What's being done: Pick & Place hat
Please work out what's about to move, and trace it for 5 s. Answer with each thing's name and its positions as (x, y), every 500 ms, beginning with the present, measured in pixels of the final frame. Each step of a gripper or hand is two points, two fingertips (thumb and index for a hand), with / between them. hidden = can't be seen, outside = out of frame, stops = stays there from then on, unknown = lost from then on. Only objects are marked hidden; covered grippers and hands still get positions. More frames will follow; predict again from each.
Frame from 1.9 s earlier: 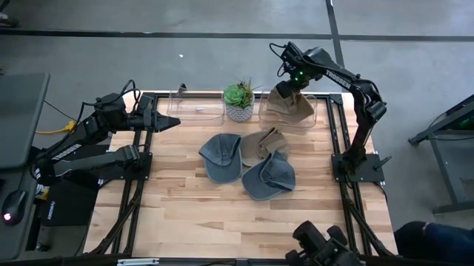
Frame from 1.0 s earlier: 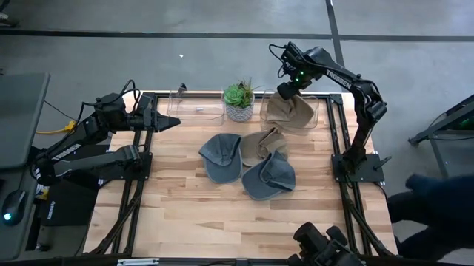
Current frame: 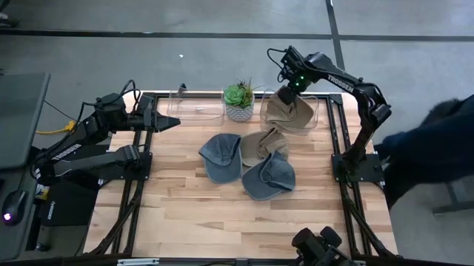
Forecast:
tan baseball cap: (290, 110) (290, 110) (291, 110) (292, 110) (293, 108) (294, 105) (292, 107) (290, 115) (294, 118) stops
clear plastic bin: (290, 113) (290, 113) (290, 113) (291, 114) (291, 114) (291, 114) (291, 116) (294, 120) stops
human hand: outside (435, 27)/(441, 23) (428, 32)/(433, 28) (427, 36)/(429, 38) (386, 46)/(386, 51) (378, 62)/(381, 66) (370, 70)/(373, 74) (369, 66)/(373, 71) (370, 65)/(373, 70) (371, 72)/(374, 77) outside
robot's right gripper: (288, 97)/(295, 90) (289, 101)/(296, 95) (293, 101)/(299, 96) (298, 100)/(299, 99) (301, 97)/(301, 97) (303, 95)/(304, 95) (301, 97)/(301, 96) (297, 102)/(297, 102) (303, 103)/(303, 102) (301, 105)/(305, 100) (299, 107)/(303, 101)

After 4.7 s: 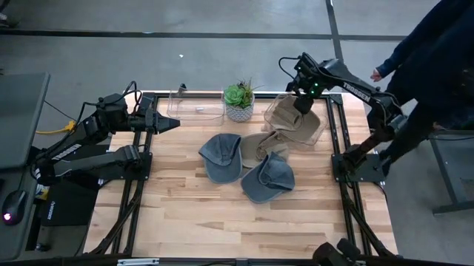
human hand: (371, 76)/(374, 81) outside outside outside (455, 146)/(461, 151) outside outside outside outside outside outside
robot's left gripper: (180, 125)/(180, 122) (180, 124)/(180, 123) (180, 126)/(180, 124) (179, 129)/(180, 128) (179, 130)/(180, 129) (179, 136)/(178, 136) stops
robot's right gripper: (304, 103)/(308, 97) (295, 112)/(299, 106) (284, 133)/(286, 125) (275, 146)/(277, 137) (271, 180)/(278, 176) (281, 198)/(290, 198) (285, 199)/(293, 197) (284, 195)/(285, 187) (290, 198)/(290, 188) (286, 194)/(287, 183) (286, 193)/(287, 181)

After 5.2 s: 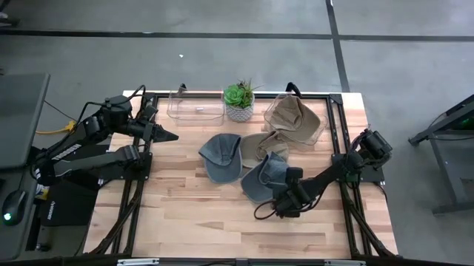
blue baseball cap: (268, 179) (264, 176) (261, 175) (256, 173) (252, 173) (248, 166) (239, 155) (227, 150) (221, 147) (218, 143) (215, 139)
robot's left gripper: (178, 138)/(178, 139) (178, 138)/(178, 139) (178, 138)/(178, 138) (178, 137)/(179, 137) (178, 137)/(179, 136) (179, 137)/(180, 136) (187, 133)/(188, 131) (197, 128)/(199, 127) (198, 133)/(199, 133) stops
robot's right gripper: (286, 196)/(287, 184) (279, 187)/(280, 176) (277, 185)/(277, 185) (271, 185)/(271, 185) (271, 178)/(271, 177) (267, 163)/(267, 163) (260, 149)/(260, 149) (245, 146)/(245, 146) (242, 142)/(242, 142) (239, 136)/(238, 136) (234, 133)/(233, 133)

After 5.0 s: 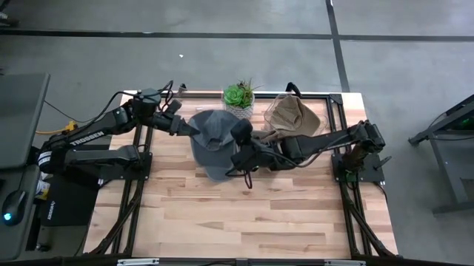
blue baseball cap: (215, 139) (215, 137) (215, 137) (215, 138) (215, 138) (216, 136) (211, 123) (196, 92) (190, 88) (183, 83) (177, 79)
robot's left gripper: (198, 133)/(199, 133) (198, 132)/(199, 131) (199, 133)/(199, 133) (199, 133)/(199, 133) (198, 133)/(198, 133) (198, 133)/(198, 133) (198, 124)/(198, 124) (182, 98)/(182, 98) (172, 91)/(172, 91) (166, 94)/(166, 94) (166, 91)/(166, 91)
robot's right gripper: (234, 133)/(233, 133) (234, 132)/(234, 132) (234, 132)/(234, 132) (234, 133)/(233, 132) (235, 133)/(235, 128) (246, 134)/(248, 125) (262, 139)/(268, 131) (262, 142)/(269, 136) (260, 141)/(267, 135) (270, 132)/(278, 127) (283, 125)/(291, 122)

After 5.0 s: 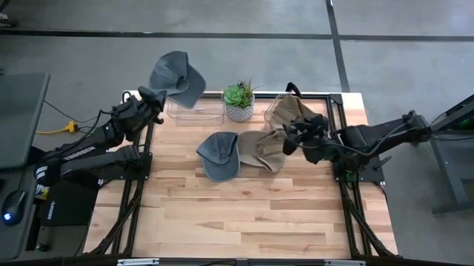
blue baseball cap: (177, 79) (181, 83) (184, 87) (188, 91) (192, 94) (195, 98) (197, 101) (198, 108) stops
robot's left gripper: (166, 91)/(166, 91) (166, 94)/(166, 94) (176, 96)/(176, 96) (182, 105)/(182, 105) (186, 111)/(186, 111) (193, 112)/(193, 112) (195, 113)/(195, 112) (197, 116)/(194, 110) (199, 113)/(194, 106) (198, 109)/(196, 105) (198, 108)/(198, 108)

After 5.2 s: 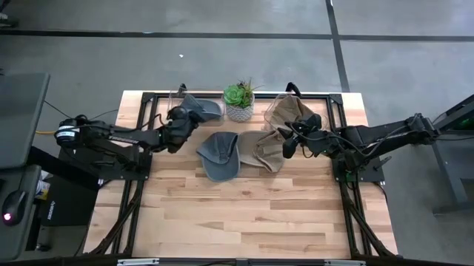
robot's left gripper: (203, 105)/(203, 105) (196, 106)/(196, 106) (199, 113)/(199, 113) (200, 117)/(200, 117) (202, 115)/(202, 115) (200, 109)/(200, 109) (202, 127)/(202, 127) (199, 150)/(199, 150) (198, 152)/(198, 152) (192, 151)/(195, 150) (191, 154)/(200, 152)

